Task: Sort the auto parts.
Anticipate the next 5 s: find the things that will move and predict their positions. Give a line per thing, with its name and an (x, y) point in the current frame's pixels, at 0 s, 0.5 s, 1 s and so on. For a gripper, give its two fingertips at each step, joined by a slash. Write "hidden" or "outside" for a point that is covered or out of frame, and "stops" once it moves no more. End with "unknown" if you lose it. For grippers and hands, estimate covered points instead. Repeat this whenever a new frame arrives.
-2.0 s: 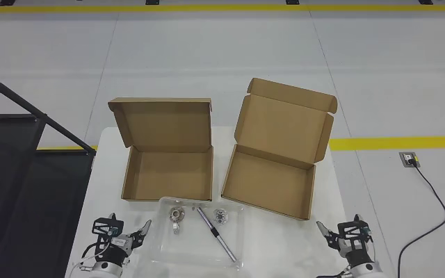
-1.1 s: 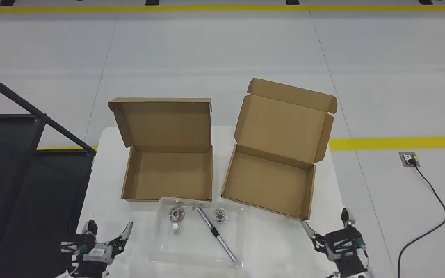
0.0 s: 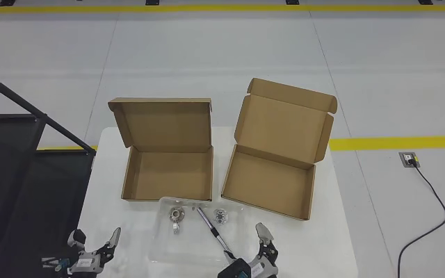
round perforated metal part: (220, 215) (220, 215) (220, 215) (220, 215) (220, 215) (220, 215) (223, 210) (233, 184) (242, 160) (244, 162) (247, 164)
right gripper: (224, 251)/(258, 223) (194, 262)/(220, 229) (192, 252)/(217, 220) (194, 237)/(224, 215) (198, 226)/(230, 212) (206, 220)/(231, 211) (213, 215)/(230, 208) (225, 189)/(242, 180) (233, 162)/(250, 156) (236, 164)/(253, 158) (239, 166)/(256, 161)

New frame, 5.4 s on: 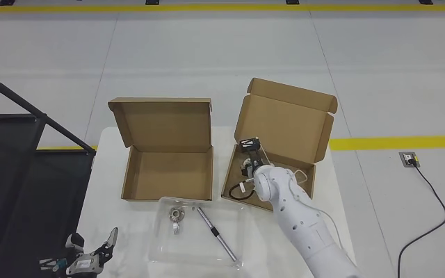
metal rod with black band: (217, 234) (217, 234) (217, 234) (217, 234) hidden hidden hidden hidden (257, 186) (272, 179) (282, 178)
silver ring: (176, 227) (176, 227) (176, 227) (176, 227) (176, 227) (176, 227) (180, 225) (187, 221) (195, 217) (196, 220) (197, 222)
right gripper: (242, 167)/(258, 163) (222, 198)/(241, 183) (202, 228)/(223, 202) (195, 244)/(216, 216) (207, 240)/(221, 223) (211, 236)/(219, 227) (222, 223)/(228, 219) (237, 206)/(244, 201) (253, 188)/(259, 183) (267, 181)/(273, 176) (277, 179)/(283, 174)

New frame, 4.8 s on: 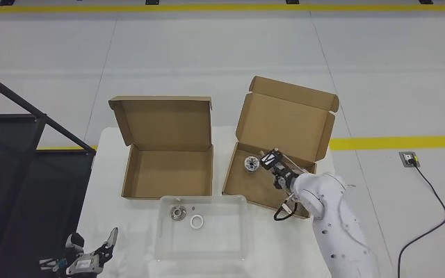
metal rod with black band: (280, 175) (283, 181) (286, 184) stops
right gripper: (275, 177)/(282, 172) (278, 182)/(285, 176) (280, 186)/(289, 176) (247, 211)/(258, 186) (214, 237)/(226, 197) (186, 247)/(194, 206) (186, 241)/(193, 208) (190, 235)/(197, 209) (191, 233)/(197, 211) (191, 231)/(196, 213) (193, 229)/(198, 215)

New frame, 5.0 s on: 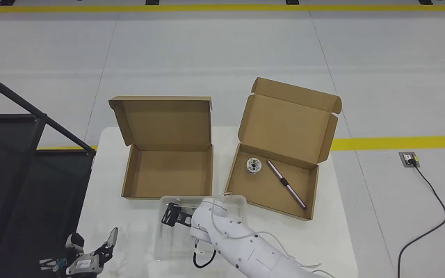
silver ring: hidden hidden hidden (186, 180) (188, 178) hidden hidden hidden hidden hidden (196, 186)
right gripper: (193, 229)/(198, 215) (189, 224)/(194, 209) (183, 209)/(188, 193) (182, 189)/(188, 171) (185, 187)/(191, 170) (187, 188)/(194, 173) (189, 189)/(197, 175) (186, 189)/(198, 171) (182, 189)/(198, 165) (169, 205)/(183, 171) (158, 231)/(165, 187)

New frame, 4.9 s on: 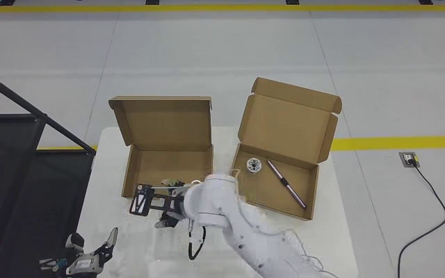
right gripper: (155, 226)/(162, 181) (171, 251)/(177, 207) (169, 242)/(176, 206) (170, 237)/(177, 204) (169, 235)/(177, 202) (170, 231)/(177, 202) (171, 229)/(177, 203) (172, 228)/(178, 205) (173, 226)/(178, 206) stops

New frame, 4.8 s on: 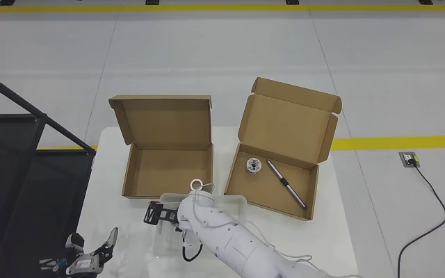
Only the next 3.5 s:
metal flanged hub: hidden hidden (169, 203) (172, 181) hidden hidden hidden hidden
right gripper: (175, 226)/(179, 208) (171, 220)/(175, 203) (167, 212)/(172, 194) (169, 191)/(175, 173) (171, 187)/(178, 171) (174, 187)/(182, 172) (176, 191)/(186, 176) (165, 191)/(181, 168)

